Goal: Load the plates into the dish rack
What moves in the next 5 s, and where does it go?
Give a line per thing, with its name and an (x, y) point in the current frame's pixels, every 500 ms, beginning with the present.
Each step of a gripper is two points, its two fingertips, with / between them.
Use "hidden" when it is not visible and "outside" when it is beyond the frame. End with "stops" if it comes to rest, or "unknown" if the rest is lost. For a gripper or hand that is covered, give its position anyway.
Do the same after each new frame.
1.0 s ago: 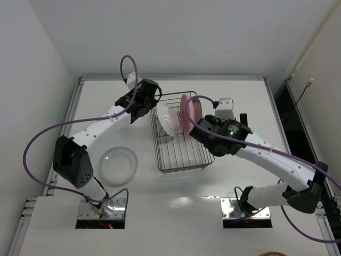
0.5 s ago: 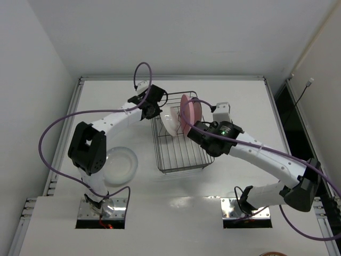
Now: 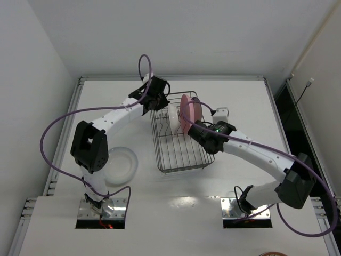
white plate: (173, 119) (182, 117) (185, 115) stops
translucent white plate: (118, 166) (118, 166) (118, 166) (118, 166) (118, 166) (117, 166) (120, 163) (144, 140) (149, 124) (164, 103) (172, 99)
pink plate: (187, 115) (194, 113) (198, 113) stops
dark pinkish-brown plate: (196, 113) (203, 112) (207, 112) stops
robot's left gripper: (166, 104)/(166, 104) (182, 105)/(182, 105) (174, 104)/(174, 104) (133, 128)/(146, 127) (125, 155)/(138, 155) (130, 167)/(136, 167) (136, 159)/(139, 160) (145, 138)/(145, 138) (152, 107)/(152, 107) (162, 98)/(162, 98) (169, 91)/(169, 91)

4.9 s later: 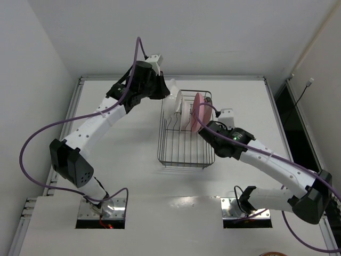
translucent white plate: (172, 99) (173, 99) (173, 106) (172, 111) (167, 114) (166, 114) (165, 114) (167, 114) (172, 114) stops
robot's left gripper: (169, 92)/(169, 92) (170, 93)/(170, 93) (170, 99)/(170, 99) (169, 101)/(169, 101) (178, 94)/(186, 94) (171, 98)/(180, 98) (147, 99)/(149, 98) (152, 107)/(152, 107) (169, 103)/(169, 103) (167, 102)/(168, 102) (161, 105)/(163, 105)
robot's right gripper: (227, 142)/(227, 142) (227, 142)/(227, 142) (227, 142)/(227, 142) (227, 142)/(227, 142) (227, 142)/(227, 142) (227, 142)/(227, 142) (227, 144)/(227, 144) (226, 146)/(226, 146) (220, 150)/(220, 150) (219, 149)/(219, 149) (219, 147)/(224, 147)

